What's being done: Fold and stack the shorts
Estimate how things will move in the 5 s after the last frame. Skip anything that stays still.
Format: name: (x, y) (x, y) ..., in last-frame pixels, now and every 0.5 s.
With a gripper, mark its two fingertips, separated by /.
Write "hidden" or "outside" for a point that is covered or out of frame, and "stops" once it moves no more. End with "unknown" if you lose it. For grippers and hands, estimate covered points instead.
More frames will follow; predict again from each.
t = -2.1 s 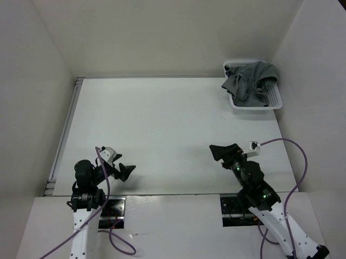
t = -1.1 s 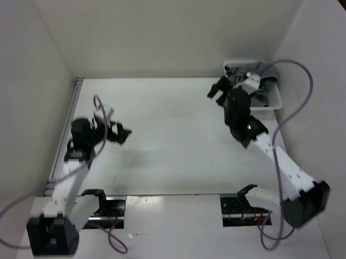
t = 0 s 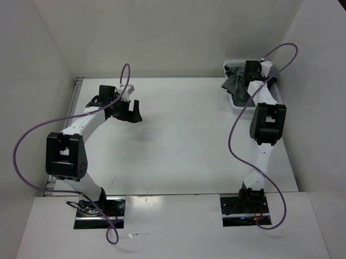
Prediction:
grey shorts: (250, 83) (250, 84) (250, 84) (243, 82) (235, 76) (182, 68) (157, 105) (158, 113) stops
robot's left gripper: (129, 116)/(142, 119) (129, 117)/(142, 120) (130, 118)/(140, 121) (132, 120)/(135, 121) (128, 113)/(132, 114) (110, 97)/(116, 98) (101, 107)/(113, 108) (100, 115)/(113, 114) (106, 110)/(119, 110) (112, 103)/(118, 103) (103, 105)/(117, 105)
robot's right gripper: (253, 87)/(267, 93) (255, 88)/(265, 92) (256, 89)/(256, 89) (235, 77)/(235, 77) (238, 34)/(238, 34) (184, 14)/(184, 14) (189, 70)/(204, 69) (181, 126)/(190, 126) (173, 143)/(184, 140) (172, 141)/(176, 140) (172, 141)/(175, 140)

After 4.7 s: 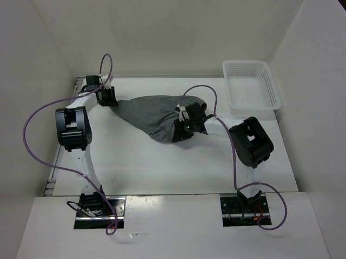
grey shorts: (158, 114) (159, 115) (159, 115) (160, 91) (159, 91) (156, 99) (152, 106) (139, 69) (146, 90) (155, 125) (153, 114)
robot's left gripper: (113, 104)/(118, 104) (104, 107)/(116, 106) (114, 107)/(120, 107) (117, 102)/(117, 102) (98, 59)/(98, 59) (100, 86)/(100, 86) (100, 86)/(100, 86) (93, 26)/(93, 26) (94, 65)/(94, 65) (103, 121)/(103, 121) (110, 111)/(110, 111)
robot's right gripper: (173, 141)/(175, 140) (173, 141)/(175, 140) (174, 141)/(175, 141) (180, 111)/(180, 111) (199, 80)/(199, 80) (203, 103)/(203, 103) (199, 103)/(199, 103) (190, 51)/(190, 51) (200, 95)/(200, 95) (187, 152)/(187, 152) (191, 137)/(191, 137)

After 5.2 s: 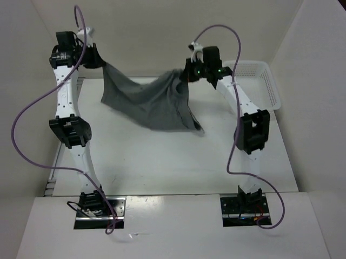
grey shorts: (151, 100) (133, 51) (158, 114) (157, 128) (158, 134) stops
robot's left gripper: (106, 63)/(106, 63) (82, 29)/(82, 29) (109, 125)/(109, 125) (109, 160)/(111, 160) (103, 140)/(113, 140) (116, 133)/(122, 134) (110, 129)/(114, 129) (130, 87)/(139, 89) (148, 88)/(156, 91) (142, 96)/(149, 97) (137, 96)/(146, 98)
robot's right gripper: (181, 78)/(181, 78) (194, 56)/(194, 56) (192, 142)/(192, 142) (192, 149)/(192, 149) (197, 164)/(209, 163) (190, 157)/(190, 157) (190, 157)/(190, 157) (182, 104)/(191, 103) (190, 105)/(198, 105) (193, 104)/(201, 104) (194, 111)/(202, 111)

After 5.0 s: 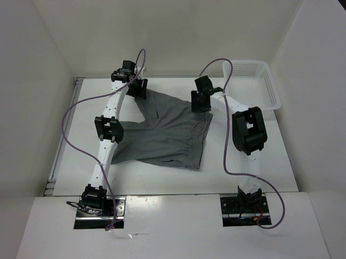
robot's left gripper: (137, 97)/(146, 98) (142, 97)/(147, 98) (145, 99)/(145, 99) (128, 99)/(128, 99) (116, 127)/(121, 127) (118, 86)/(127, 87) (128, 96)/(138, 97) (133, 98)/(134, 98) stops
robot's right gripper: (194, 111)/(202, 111) (198, 112)/(206, 112) (197, 113)/(206, 113) (198, 115)/(205, 116) (195, 114)/(203, 115) (194, 107)/(205, 107) (198, 112)/(210, 112) (197, 115)/(208, 115) (198, 114)/(210, 115) (202, 115)/(214, 115) (204, 113)/(206, 113)

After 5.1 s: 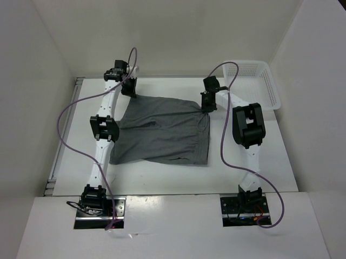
grey shorts: (161, 131) (155, 124) (158, 122) (158, 135) (161, 144) (162, 150) (163, 153) (163, 153) (167, 155) (168, 156) (168, 149)
robot's left gripper: (135, 97)/(135, 97) (123, 71)/(123, 71) (110, 90)/(110, 90) (113, 125)/(113, 125) (107, 122)/(107, 122) (114, 157)/(114, 157) (115, 164)/(115, 164) (115, 163)/(115, 163) (113, 159)/(119, 159) (131, 144)/(136, 145) (132, 138)/(135, 139)
robot's right gripper: (204, 113)/(205, 113) (199, 105)/(199, 105) (193, 109)/(193, 109) (193, 124)/(194, 124) (199, 122)/(200, 122) (196, 138)/(202, 137) (195, 126)/(199, 124) (191, 152)/(191, 152) (197, 171)/(197, 171) (199, 155)/(199, 155) (196, 146)/(196, 146)

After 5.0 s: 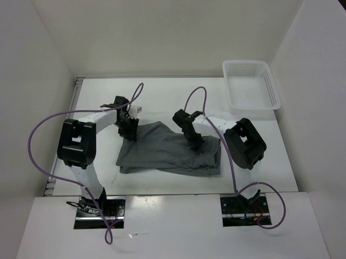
grey shorts: (168, 151) (162, 132) (157, 122) (155, 118) (155, 119) (155, 121) (155, 121) (155, 121) (155, 121) (155, 121) (155, 124)
robot's left gripper: (132, 140)/(136, 140) (120, 104)/(125, 104) (115, 96)/(121, 96) (114, 103)/(120, 103) (118, 103)/(118, 103) (110, 101)/(110, 101) (108, 106)/(116, 106) (109, 134)/(117, 133) (115, 136)/(116, 136) (114, 116)/(114, 116) (112, 149)/(117, 147)
robot's right gripper: (197, 149)/(197, 149) (183, 114)/(183, 114) (186, 110)/(193, 110) (194, 115)/(202, 117) (194, 125)/(194, 125) (202, 123)/(202, 123) (196, 128)/(205, 131) (195, 130)/(206, 134) (196, 130)/(200, 132) (197, 131)/(198, 131) (194, 131)/(200, 133)

